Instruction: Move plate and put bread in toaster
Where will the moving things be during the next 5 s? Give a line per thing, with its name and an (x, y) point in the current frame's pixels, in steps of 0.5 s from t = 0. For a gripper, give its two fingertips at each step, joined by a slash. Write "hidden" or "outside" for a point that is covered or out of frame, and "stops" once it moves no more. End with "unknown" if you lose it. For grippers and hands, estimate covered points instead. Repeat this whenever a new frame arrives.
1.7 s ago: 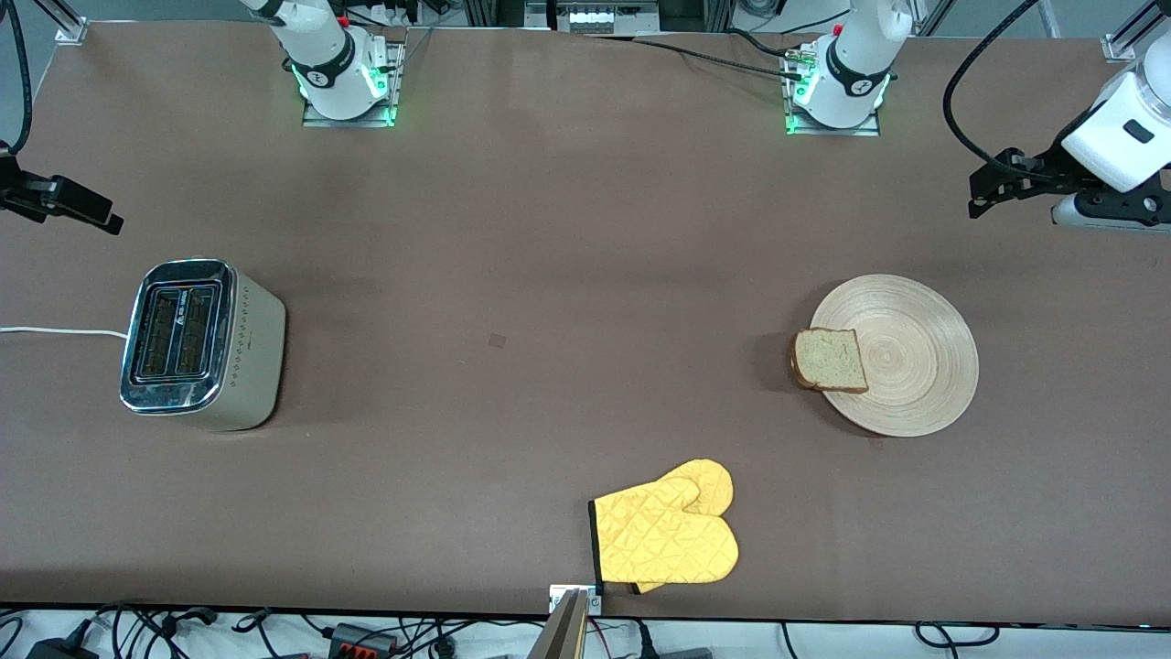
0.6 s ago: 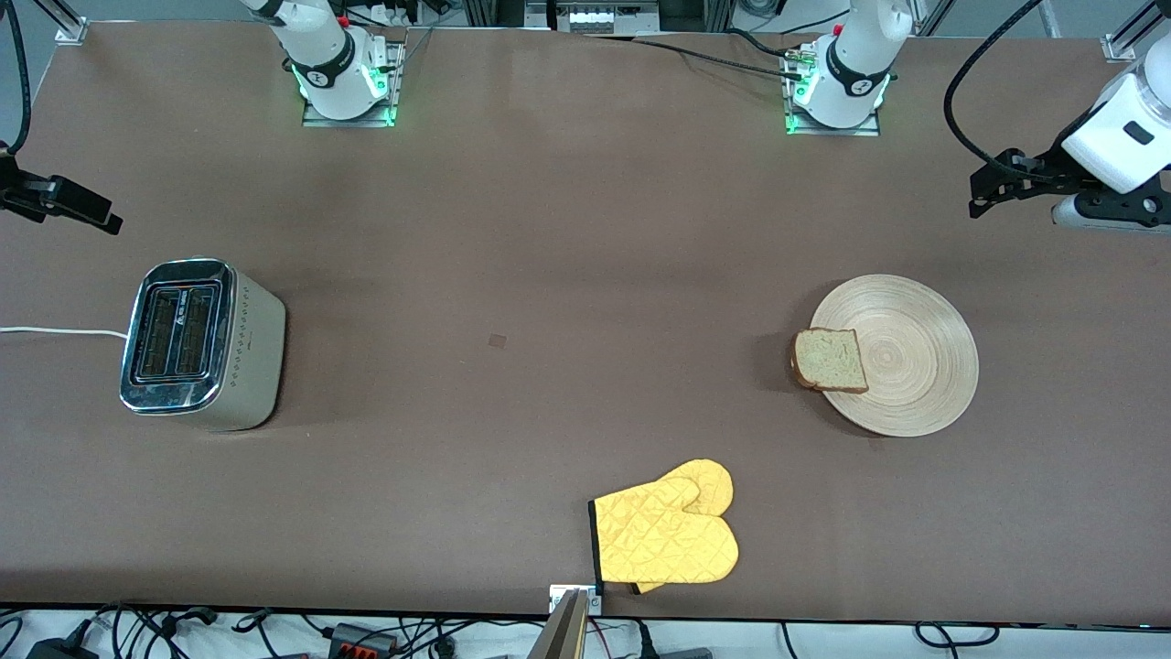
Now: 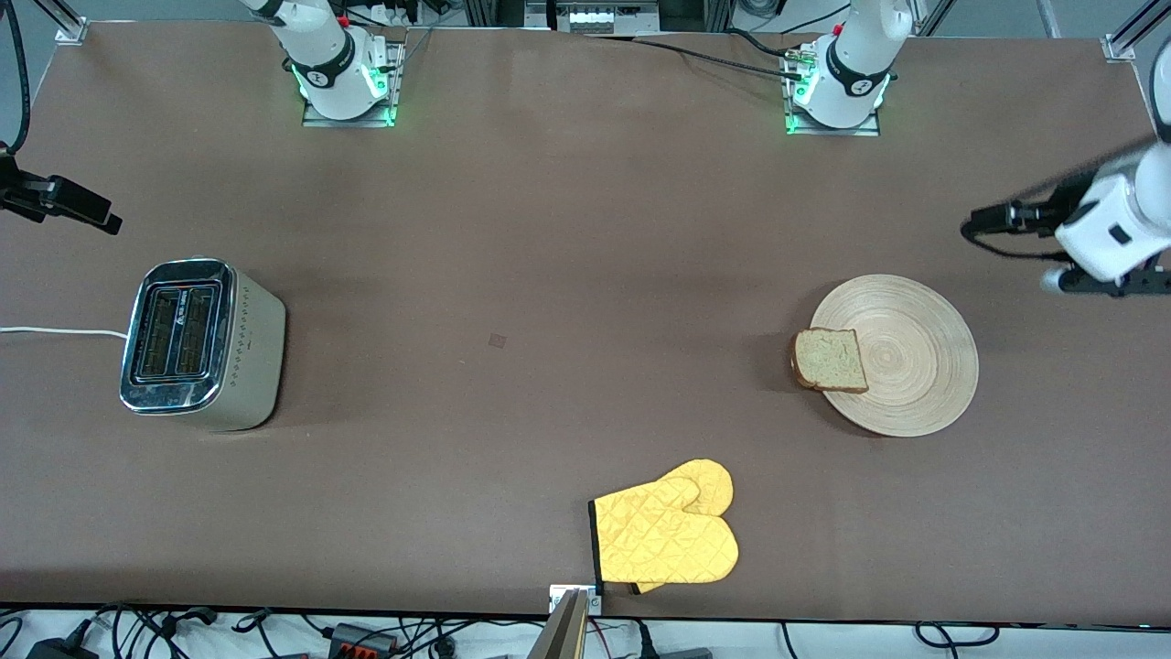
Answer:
round wooden plate: (893, 355) (893, 355) (893, 355) (893, 355) (894, 354) (892, 354) (871, 342) (812, 332) (665, 331) (551, 316) (536, 318)
slice of bread: (829, 361) (829, 361) (829, 361) (832, 360) (837, 358) (836, 360) (812, 344) (747, 328) (598, 330) (490, 322) (475, 323)
robot's left gripper: (971, 230)/(1037, 231) (1010, 295)/(1055, 296) (1016, 327)/(1031, 335) (984, 344)/(987, 355) (961, 350)/(963, 357) (951, 350)/(951, 351) (935, 333)/(934, 335) (887, 337)/(887, 339) (738, 335)/(739, 336) (609, 313)/(612, 315) (598, 317)/(601, 319)

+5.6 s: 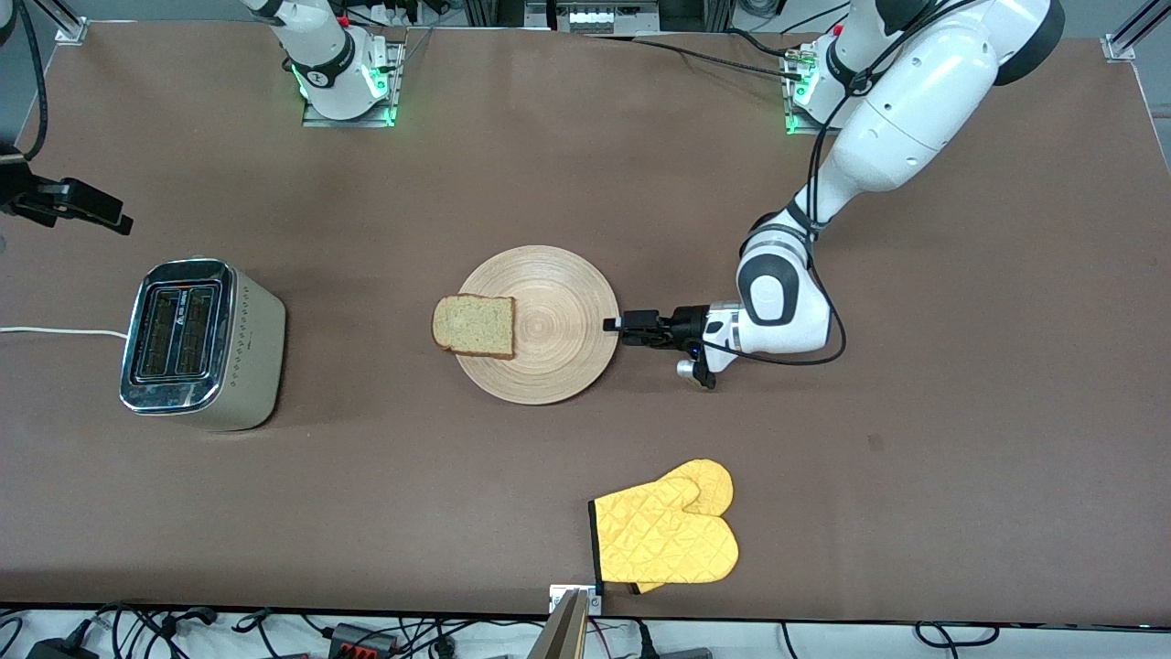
robot's left gripper: (603, 326)/(620, 337) (687, 326)/(699, 346) (796, 312)/(810, 341) (862, 284)/(903, 312) (875, 266)/(943, 280) (992, 247)/(1065, 241) (987, 220)/(1060, 224) (991, 222)/(1065, 224) (995, 223)/(1068, 225) (974, 250)/(1044, 249) (942, 259)/(1012, 258)
robot's right gripper: (56, 220)/(124, 228) (120, 237)/(184, 239) (245, 286)/(291, 286) (337, 331)/(377, 334) (393, 345)/(431, 345) (397, 343)/(428, 338) (407, 340)/(434, 331) (417, 340)/(441, 331) (432, 336)/(451, 329) (441, 337)/(452, 332) (442, 337)/(451, 334)

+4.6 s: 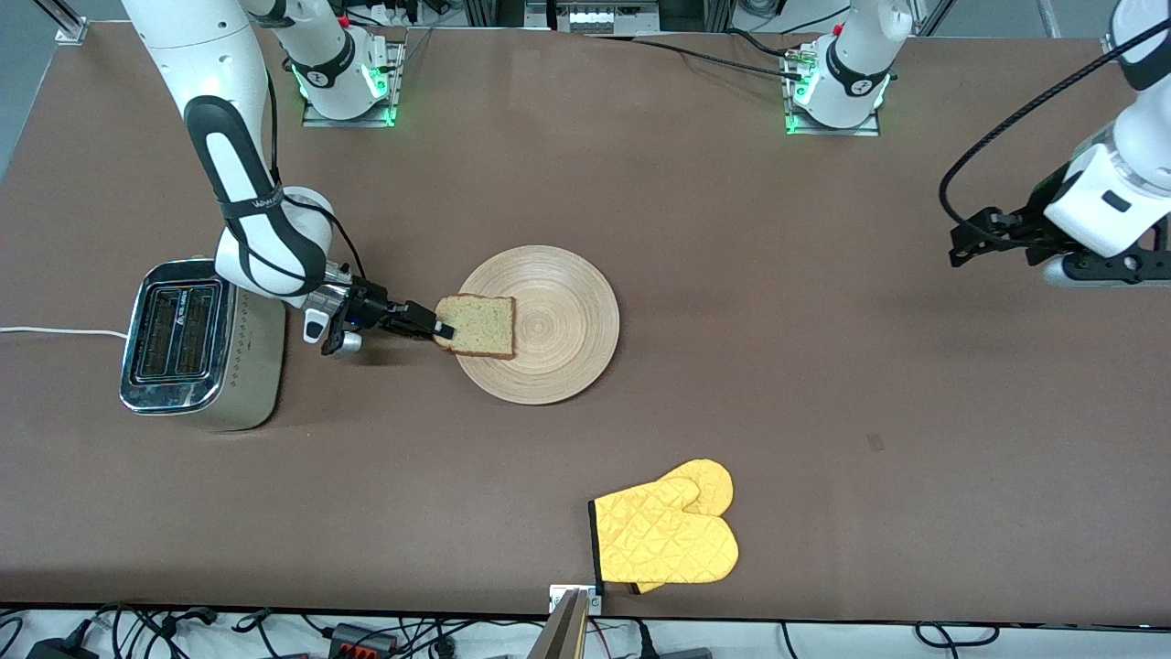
slice of bread: (474, 326) (474, 326) (472, 327) (462, 343) (446, 350) (399, 338) (322, 310) (246, 284) (184, 293) (159, 311) (168, 328)
robot's left gripper: (956, 259)/(1026, 259) (943, 258)/(1013, 257) (951, 246)/(1022, 244) (953, 244)/(1024, 241) (951, 241)/(1022, 239) (951, 240)/(1022, 238) (951, 237)/(1022, 235) (953, 233)/(1025, 231) stops
robot's right gripper: (441, 337)/(452, 333) (444, 337)/(450, 335) (444, 338)/(446, 337) (434, 347)/(435, 347) (418, 360)/(421, 360) (367, 362)/(370, 361) (282, 338)/(286, 338) (216, 306)/(221, 306) (157, 315)/(163, 315) (129, 335)/(136, 334) (147, 357)/(153, 356)

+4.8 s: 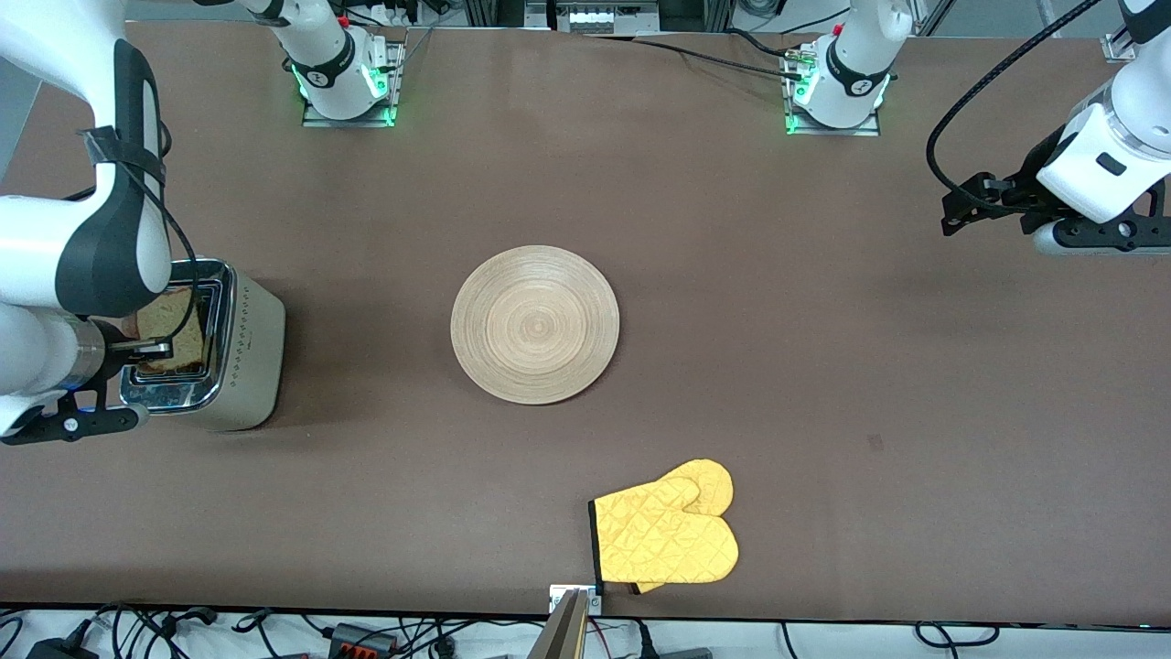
robot's right gripper: (143, 352)/(150, 351) (154, 363)/(160, 362) (152, 365)/(169, 363) (137, 357)/(200, 351) (78, 314)/(154, 309) (43, 304)/(118, 303) (29, 264)/(105, 263) (10, 259)/(84, 261) (17, 243)/(90, 249) (56, 205)/(124, 214) (79, 200)/(144, 216)

